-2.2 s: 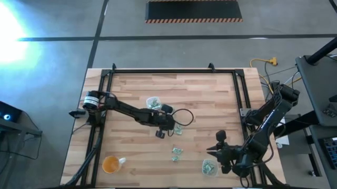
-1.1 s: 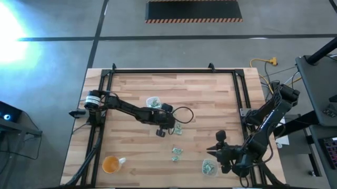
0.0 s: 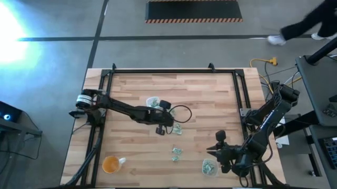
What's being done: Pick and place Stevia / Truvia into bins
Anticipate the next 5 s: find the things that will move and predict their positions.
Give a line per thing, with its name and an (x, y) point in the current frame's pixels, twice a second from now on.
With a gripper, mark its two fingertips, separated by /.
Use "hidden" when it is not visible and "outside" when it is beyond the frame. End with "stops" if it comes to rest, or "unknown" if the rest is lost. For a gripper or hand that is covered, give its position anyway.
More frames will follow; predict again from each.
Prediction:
robot's left gripper: (172, 117)/(172, 117) (161, 108)/(161, 108) (154, 105)/(154, 105) (154, 104)/(154, 104) (154, 104)/(154, 104) (153, 102)/(154, 105) (155, 104)/(156, 108) (155, 106)/(155, 111) stops
robot's right gripper: (207, 151)/(207, 149) (207, 151)/(207, 149) (207, 150)/(206, 149) (206, 150)/(206, 148) (206, 150)/(206, 148) (206, 150)/(206, 148) (200, 147)/(200, 145) (189, 148)/(188, 146) (183, 155)/(182, 153) (181, 154)/(180, 153) (181, 154)/(179, 150)

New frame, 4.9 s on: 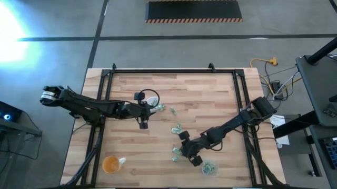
green sweetener packet: (177, 151) (178, 150) (178, 149) (185, 150) (197, 158) (209, 167) stops
robot's left gripper: (155, 107)/(155, 111) (155, 107)/(155, 111) (155, 107)/(155, 111) (155, 107)/(155, 111) (155, 107)/(155, 111) (155, 107)/(155, 111) (155, 107)/(155, 111) (155, 107)/(155, 111) (155, 107)/(155, 111) (155, 107)/(155, 111) (158, 116)/(158, 121)
robot's right gripper: (181, 154)/(179, 150) (180, 153)/(179, 150) (180, 150)/(180, 150) (184, 149)/(184, 149) (200, 162)/(200, 162) (209, 170)/(209, 170) (211, 170)/(211, 170) (211, 171)/(211, 171) (211, 172)/(210, 169) (217, 177)/(214, 172) (213, 165)/(211, 161)

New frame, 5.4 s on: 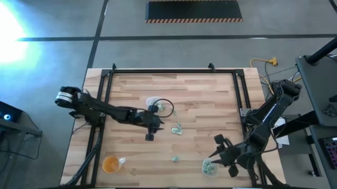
green sweetener packet: (176, 131) (176, 131) (176, 131) (176, 131) (176, 131) (176, 128) (169, 115) (161, 106) (156, 104) stops
robot's left gripper: (164, 124)/(164, 128) (173, 128)/(172, 132) (176, 131)/(175, 134) (175, 129)/(174, 133) (174, 130)/(174, 130) (174, 128)/(174, 128) (167, 116)/(167, 116) (157, 103)/(157, 103) (152, 102)/(152, 102) (153, 104)/(153, 104) (152, 102)/(153, 104)

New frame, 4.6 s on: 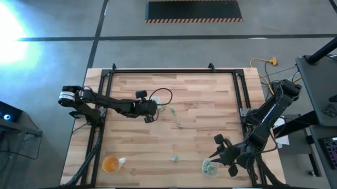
green sweetener packet: (179, 125) (179, 125) (179, 125) (179, 125) (179, 125) (179, 125) (179, 125) (181, 126) (184, 128) (187, 130) (197, 144)
robot's right gripper: (210, 160)/(209, 158) (210, 160)/(209, 158) (199, 140)/(199, 137) (190, 128)/(190, 125) (189, 129)/(188, 122) (180, 131)/(180, 125) (179, 130)/(180, 124) (181, 128)/(181, 125) (181, 126)/(181, 126) (185, 130)/(185, 130) (197, 147)/(197, 147)

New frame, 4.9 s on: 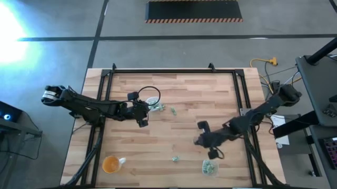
green sweetener packet: (195, 141) (205, 155) (214, 165) (219, 170) (216, 170) (214, 170) (212, 169) stops
robot's right gripper: (195, 143)/(195, 143) (207, 156)/(207, 156) (215, 165)/(215, 165) (220, 170)/(220, 170) (219, 171)/(219, 171) (214, 170)/(214, 170) (212, 168)/(212, 168) (211, 169)/(211, 169) (210, 169)/(210, 169) (211, 170)/(209, 166) (213, 172)/(211, 168)

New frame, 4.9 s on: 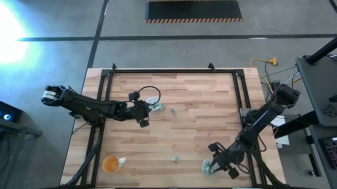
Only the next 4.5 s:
robot's left gripper: (150, 104)/(151, 108) (150, 104)/(152, 108) (157, 111)/(158, 116) (171, 114)/(171, 118) (174, 108)/(173, 112) (173, 107)/(172, 110) (174, 108)/(173, 112) (173, 109)/(173, 109) (172, 102)/(172, 103) (158, 99)/(158, 99)
robot's right gripper: (213, 172)/(210, 168) (215, 170)/(212, 166) (213, 166)/(212, 163) stops

